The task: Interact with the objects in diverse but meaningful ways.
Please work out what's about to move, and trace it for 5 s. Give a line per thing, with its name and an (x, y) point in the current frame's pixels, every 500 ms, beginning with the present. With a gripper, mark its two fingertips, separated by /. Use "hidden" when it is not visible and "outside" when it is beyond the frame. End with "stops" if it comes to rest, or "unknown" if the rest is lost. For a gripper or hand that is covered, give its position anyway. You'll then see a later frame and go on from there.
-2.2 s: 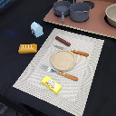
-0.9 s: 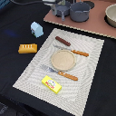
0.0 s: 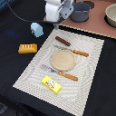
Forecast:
brown toy sausage: (63, 41) (63, 41) (63, 41) (63, 41) (63, 41) (63, 41) (63, 41) (64, 40) (65, 39) (69, 37) (74, 33)
gripper: (58, 26)/(65, 18) (57, 34)/(64, 25) (57, 38)/(64, 30) (56, 38)/(66, 31) (58, 41)/(67, 34) (58, 42)/(67, 35) (58, 42)/(67, 35) (58, 42)/(67, 36) (61, 40)/(68, 35) (66, 38)/(68, 37) (72, 30)/(75, 29)

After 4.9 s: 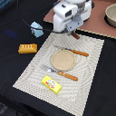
brown toy sausage: (73, 34) (77, 29) (67, 36) (53, 47) (40, 60) (36, 66) (33, 73) (31, 77) (31, 78) stops
gripper: (71, 32)/(73, 31) (73, 27)/(76, 25) (64, 32)/(67, 31) (49, 44)/(53, 43) (36, 55)/(40, 54) (33, 61)/(37, 61) (31, 70)/(34, 69) (29, 75)/(33, 75) (28, 77)/(32, 76) (23, 77)/(39, 74) (20, 70)/(38, 67)

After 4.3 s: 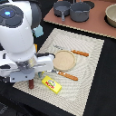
gripper: (24, 77)/(37, 75) (21, 73)/(39, 70) (17, 62)/(35, 59) (19, 49)/(37, 46) (22, 33)/(39, 29) (24, 22)/(38, 17) (27, 19)/(39, 12) (33, 18)/(37, 9) (36, 19)/(35, 10) (37, 22)/(36, 13) (38, 24)/(37, 15)

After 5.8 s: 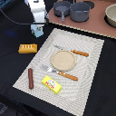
light blue milk carton: (37, 30) (37, 30) (38, 28) (39, 26) (42, 22) (49, 18) (57, 16) (65, 16) (71, 21) (73, 29) (71, 34)
gripper: (39, 27)/(36, 18) (39, 30)/(35, 21) (39, 31)/(34, 23) (38, 29)/(35, 24) (43, 21)/(40, 16) (51, 16)/(47, 11) (59, 14)/(55, 10) (68, 13)/(63, 8) (75, 21)/(71, 15) (75, 30)/(72, 24) (72, 36)/(69, 29)

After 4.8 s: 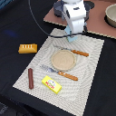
light blue milk carton: (71, 33) (71, 36) (73, 37) (74, 38) stops
gripper: (73, 34)/(70, 27) (71, 38)/(68, 32) (75, 36)/(73, 28) (76, 30)/(74, 20) (68, 26)/(67, 15) (55, 19)/(56, 8) (43, 23)/(47, 13) (33, 31)/(38, 20) (30, 34)/(35, 23) (30, 38)/(33, 27) (30, 43)/(33, 32)

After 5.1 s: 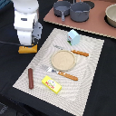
orange toy bread loaf: (28, 49) (28, 49) (28, 49) (28, 48) (27, 43) (26, 39) (26, 35) (33, 34) (44, 35) (52, 37) (60, 42)
gripper: (30, 44)/(33, 33) (29, 49)/(32, 38) (29, 52)/(32, 41) (29, 53)/(31, 42) (29, 51)/(31, 45) (29, 47)/(30, 40) (27, 36)/(29, 30) (35, 35)/(36, 29) (46, 36)/(46, 30) (55, 37)/(55, 31) (62, 42)/(62, 36)

